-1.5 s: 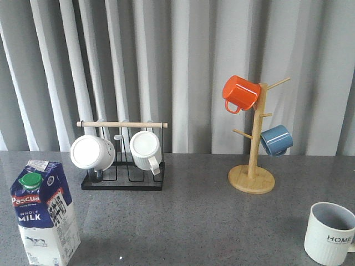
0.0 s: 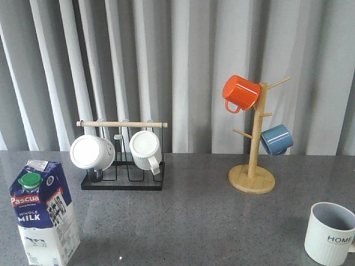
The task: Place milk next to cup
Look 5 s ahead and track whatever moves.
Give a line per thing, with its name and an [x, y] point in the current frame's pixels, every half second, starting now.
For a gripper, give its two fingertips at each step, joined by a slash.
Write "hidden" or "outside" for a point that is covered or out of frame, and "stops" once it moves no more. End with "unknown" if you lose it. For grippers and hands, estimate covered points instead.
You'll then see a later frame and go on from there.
robot's left gripper: outside outside outside outside outside/[5, 196] stops

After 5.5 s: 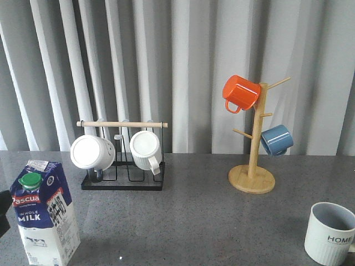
white HOME mug: [331, 234] [331, 234] [333, 234] [317, 226] [278, 221] [226, 230] [215, 235] [215, 237] stops
robot's right gripper: outside outside outside outside [295, 217]/[297, 217] [250, 229]/[251, 229] [239, 236]/[241, 236] [236, 239]/[245, 237] [235, 236]/[247, 233] [274, 257]/[289, 253] [321, 209]/[330, 207]

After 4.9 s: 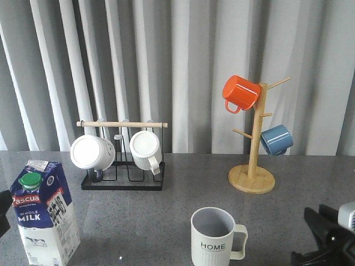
robot's left gripper: outside/[5, 196] outside/[5, 196] outside/[8, 198] outside/[8, 198] outside/[8, 197] outside/[8, 197] outside/[8, 197] outside/[31, 200] [2, 193]/[44, 195] [3, 188]/[44, 189] [17, 179]/[55, 181]
robot's right gripper: [310, 215]/[321, 213] outside outside outside outside outside stops

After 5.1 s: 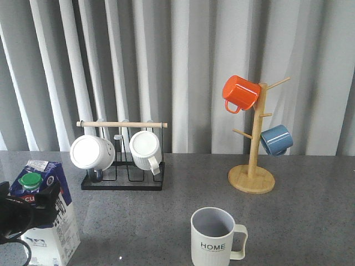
blue and white milk carton: [46, 214] [43, 213] [43, 204] [36, 193] [62, 193] [96, 195] [127, 206] [147, 212] [155, 214] stops
robot's left gripper: [17, 182]/[55, 184] [30, 185]/[53, 186] [31, 178]/[50, 178] [20, 173]/[39, 172] [12, 158]/[32, 155] [76, 155]/[94, 154] [127, 176]/[144, 176] [142, 179]/[160, 181] [140, 184]/[159, 184] [141, 188]/[160, 187] [145, 190]/[165, 190]

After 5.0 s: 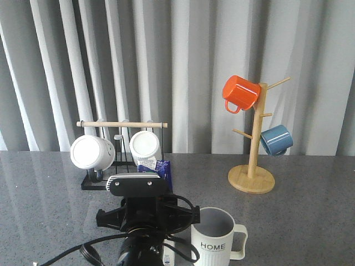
robot's left gripper: [145, 190]/[165, 190] [145, 190]/[165, 190] [145, 190]/[165, 190] [138, 202]/[175, 202] [133, 175]/[172, 174] [117, 98]/[120, 97] [92, 92]/[92, 92] [189, 124]/[189, 124] [47, 194]/[47, 194] outside outside

